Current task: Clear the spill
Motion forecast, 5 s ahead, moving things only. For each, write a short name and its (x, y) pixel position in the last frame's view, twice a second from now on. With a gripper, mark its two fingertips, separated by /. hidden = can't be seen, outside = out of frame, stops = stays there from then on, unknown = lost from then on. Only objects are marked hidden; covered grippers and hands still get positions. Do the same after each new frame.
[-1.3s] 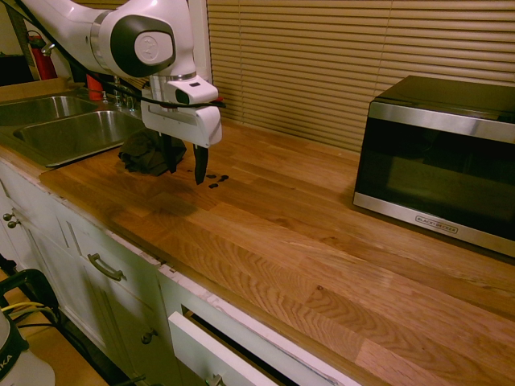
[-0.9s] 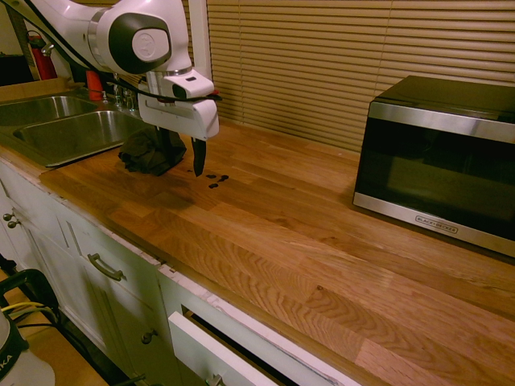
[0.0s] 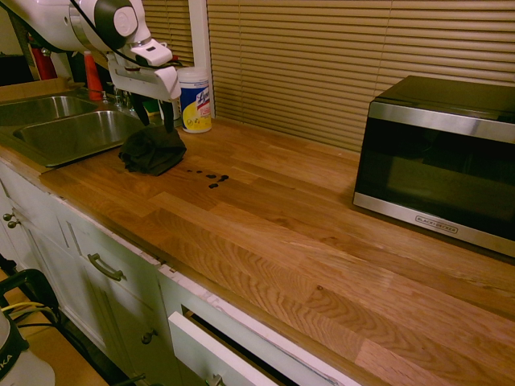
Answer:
dark cloth: (152, 151) (153, 151) (154, 152) (155, 152) (158, 153) (163, 155) (177, 161) (200, 170) (226, 177) (233, 178) (223, 173)
robot gripper: (146, 125)/(170, 133) (143, 131)/(163, 140) (143, 137)/(160, 145) (146, 139)/(160, 145) (155, 143)/(165, 147) (165, 148)/(171, 150) (185, 156)/(190, 159) (207, 167)/(212, 169) (232, 176)/(238, 178) (240, 175)/(245, 177) (225, 161)/(231, 163)

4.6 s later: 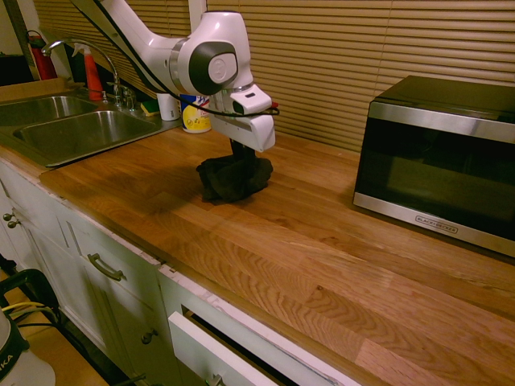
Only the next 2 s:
dark cloth: (234, 179) (218, 171) (190, 161) (164, 152) (150, 146)
robot gripper: (241, 175)/(246, 177) (219, 159)/(224, 161) (186, 149)/(192, 151) (158, 142)/(164, 144) (145, 138)/(150, 140)

